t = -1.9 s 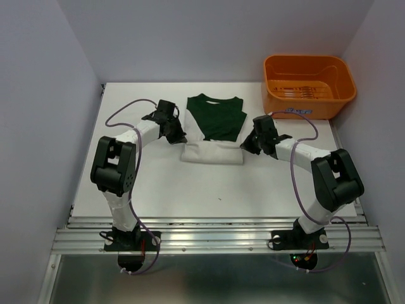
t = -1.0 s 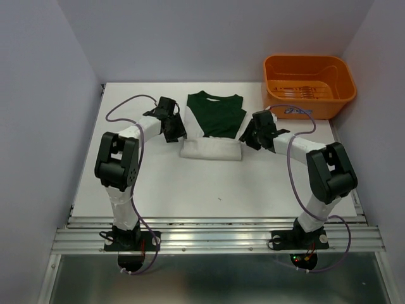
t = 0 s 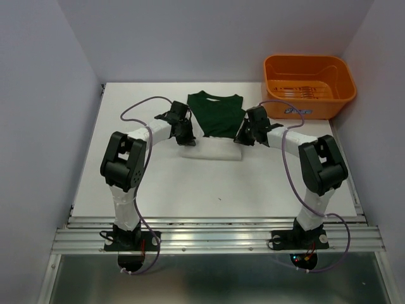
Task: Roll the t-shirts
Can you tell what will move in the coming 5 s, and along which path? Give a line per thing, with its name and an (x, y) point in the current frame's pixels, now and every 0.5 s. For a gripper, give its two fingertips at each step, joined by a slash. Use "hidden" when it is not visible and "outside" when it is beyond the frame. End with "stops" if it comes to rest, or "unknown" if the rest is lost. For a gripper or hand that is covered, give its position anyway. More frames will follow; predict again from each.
green and white t-shirt: (213, 126) (213, 138) (215, 154) (221, 159) stops
robot's left gripper: (195, 144)/(195, 144) (193, 148)/(193, 148) (183, 163)/(183, 163) (190, 145)/(190, 145) (187, 136)/(187, 136) (190, 167)/(190, 167) (179, 145)/(180, 145) (145, 150)/(155, 144) (145, 154)/(157, 147) (146, 159)/(159, 151) (159, 171)/(174, 162)
robot's right gripper: (233, 141)/(233, 141) (231, 149)/(231, 149) (219, 186)/(219, 186) (215, 183)/(215, 183) (237, 152)/(237, 152) (236, 165)/(236, 165) (226, 152)/(233, 152) (193, 188)/(205, 179) (192, 191)/(201, 184) (196, 189)/(198, 188) (199, 192)/(199, 191)

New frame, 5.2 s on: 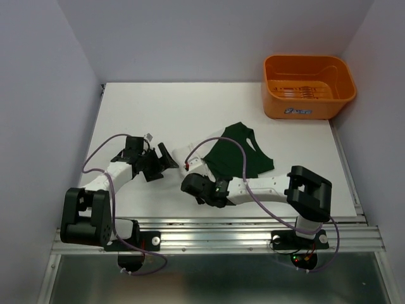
robot's left gripper: (164, 175)/(178, 166) (173, 171)/(186, 161) (184, 164)/(188, 160) (187, 157)/(187, 157) (185, 160)/(185, 160) (185, 160)/(185, 160) (184, 160)/(184, 160) (185, 160)/(185, 160) (181, 162)/(186, 157) (166, 158)/(175, 150) (161, 147)/(170, 139)
robot's right gripper: (199, 192)/(199, 192) (200, 189)/(200, 189) (200, 189)/(200, 189) (194, 190)/(209, 183) (191, 195)/(206, 185) (198, 189)/(209, 183) (198, 186)/(213, 178) (204, 185)/(210, 182) (206, 186)/(207, 185) (201, 189)/(202, 189) (199, 186)/(200, 185)

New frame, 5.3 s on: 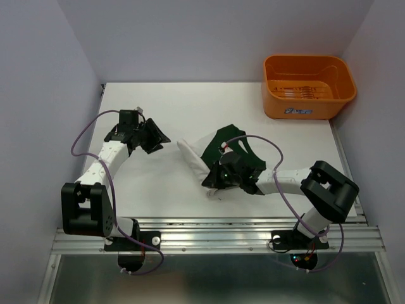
robot's left gripper: (163, 146)/(170, 140) (183, 152)/(183, 152) (192, 149)/(192, 149) (196, 145)/(196, 145) (199, 145)/(199, 145) (198, 133)/(198, 133) (202, 141)/(202, 141) (204, 142)/(204, 142) (196, 114)/(196, 114) (167, 127)/(167, 127) (166, 136)/(169, 135)
robot's right gripper: (201, 185)/(202, 185) (203, 183)/(204, 183) (202, 180)/(208, 184) (207, 181)/(220, 186) (222, 172)/(227, 173) (221, 179)/(221, 179) (223, 174)/(223, 174) (223, 181)/(223, 181) (209, 164)/(209, 164) (206, 170)/(206, 170) (201, 177)/(214, 172)

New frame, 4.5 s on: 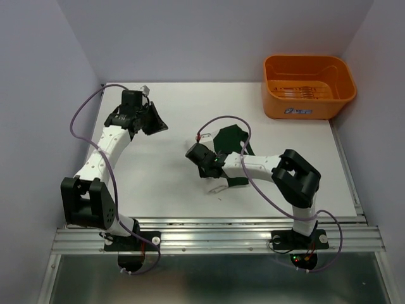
robot's left gripper: (167, 127)/(167, 127) (166, 136)/(169, 135) (166, 144)/(169, 142) (168, 159)/(182, 151) (183, 161)/(196, 153) (192, 157)/(203, 149) (200, 154)/(200, 154) (196, 156)/(196, 156) (193, 157)/(194, 156) stops
robot's right gripper: (206, 170)/(206, 170) (201, 178)/(214, 172) (207, 190)/(212, 187) (212, 187)/(212, 187) (210, 185)/(210, 185) (212, 186)/(212, 186) (213, 186)/(213, 186) (203, 187)/(220, 178) (200, 194)/(215, 182) (203, 189)/(216, 179) (212, 185)/(218, 181)

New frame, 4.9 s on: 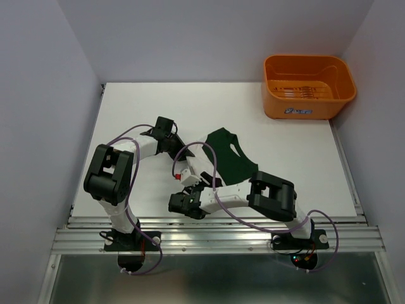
robot's left gripper: (192, 157)/(193, 156) (192, 156)/(193, 155) (180, 152)/(188, 143) (170, 137)/(179, 129) (171, 138)/(179, 130) (179, 140)/(184, 137) (198, 150)/(199, 149) (202, 146)/(203, 145) (202, 144)/(203, 144) (207, 145)/(208, 144) (212, 142)/(213, 141)
robot's right gripper: (209, 186)/(219, 179) (215, 185)/(216, 184) (209, 188)/(212, 187) (209, 185)/(211, 184) (210, 182)/(212, 182) (211, 183)/(213, 183) (214, 184)/(215, 184) (213, 185)/(215, 186) (212, 185)/(213, 186) (218, 182)/(228, 187) (230, 170)/(233, 171)

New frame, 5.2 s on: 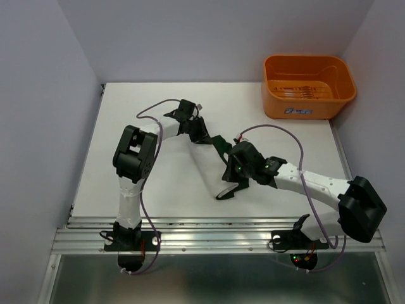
robot's left gripper: (212, 143)/(213, 142) (215, 140)/(215, 140) (205, 121)/(210, 119) (169, 138)/(177, 132) (173, 151)/(181, 146) (183, 155)/(189, 151) (173, 154)/(181, 149) (174, 155)/(183, 149) (182, 159)/(195, 151) (193, 158)/(204, 150) (203, 153)/(204, 151)
robot's right gripper: (223, 177)/(224, 177) (228, 188)/(228, 188) (227, 175)/(230, 175) (208, 188)/(222, 181) (214, 180)/(230, 177) (212, 181)/(228, 177) (209, 196)/(224, 185) (217, 191)/(219, 189) stops

